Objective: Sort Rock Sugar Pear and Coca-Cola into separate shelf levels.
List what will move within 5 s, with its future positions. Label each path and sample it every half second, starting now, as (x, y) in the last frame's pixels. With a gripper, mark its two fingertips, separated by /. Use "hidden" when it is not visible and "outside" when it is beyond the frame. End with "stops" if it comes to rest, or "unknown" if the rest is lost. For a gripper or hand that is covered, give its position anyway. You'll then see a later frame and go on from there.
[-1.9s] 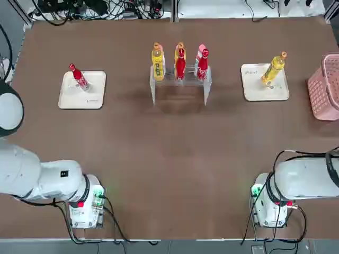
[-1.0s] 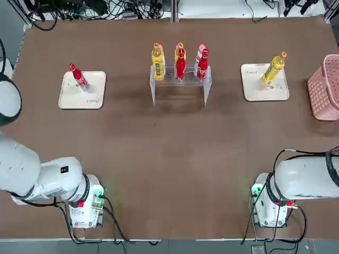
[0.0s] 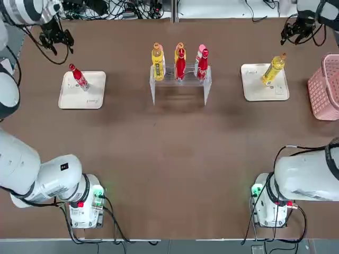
red Coca-Cola bottle: (80, 78) (80, 78) (80, 78) (80, 78) (79, 79) (79, 79) (80, 68) (81, 57) (92, 48) (117, 42) (136, 48)
yellow pear drink bottle: (273, 70) (273, 70) (273, 70) (273, 70) (273, 70) (273, 70) (273, 61) (273, 53) (262, 44) (237, 35) (218, 37)
left gripper: (56, 55)/(73, 53) (60, 61)/(74, 59) (64, 67)/(76, 65) (67, 72)/(77, 70) (68, 71)/(76, 69) (69, 70)/(75, 68) (71, 58)/(77, 56) (72, 46)/(78, 44) (83, 35)/(90, 33) (108, 26)/(115, 24) (126, 31)/(134, 29)
right gripper: (282, 44)/(295, 44) (280, 49)/(293, 48) (279, 53)/(291, 53) (278, 57)/(289, 57) (279, 57)/(288, 57) (279, 58)/(286, 58) (280, 48)/(286, 48) (280, 38)/(286, 38) (269, 27)/(276, 27) (241, 16)/(249, 16) (220, 19)/(228, 19)

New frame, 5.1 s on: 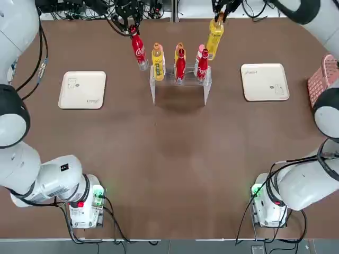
red Coca-Cola bottle: (139, 50) (155, 55) (154, 53) (155, 56) (157, 59) (158, 62) stops
yellow pear drink bottle: (215, 38) (208, 46) (206, 49) (204, 53) (202, 56) (200, 59) stops
left gripper: (130, 32)/(138, 31) (146, 39)/(154, 38) (145, 38)/(154, 37) (147, 42)/(156, 40) (150, 46)/(158, 45) (153, 50)/(161, 49) (148, 51)/(163, 49) (140, 37)/(160, 33) outside outside outside
right gripper: (216, 21)/(224, 21) (208, 30)/(217, 30) (206, 34)/(214, 34) (204, 37)/(212, 37) (202, 41)/(209, 41) (200, 45)/(207, 45) (196, 43)/(211, 44) (208, 26)/(225, 29) outside outside (283, 4)/(304, 6)

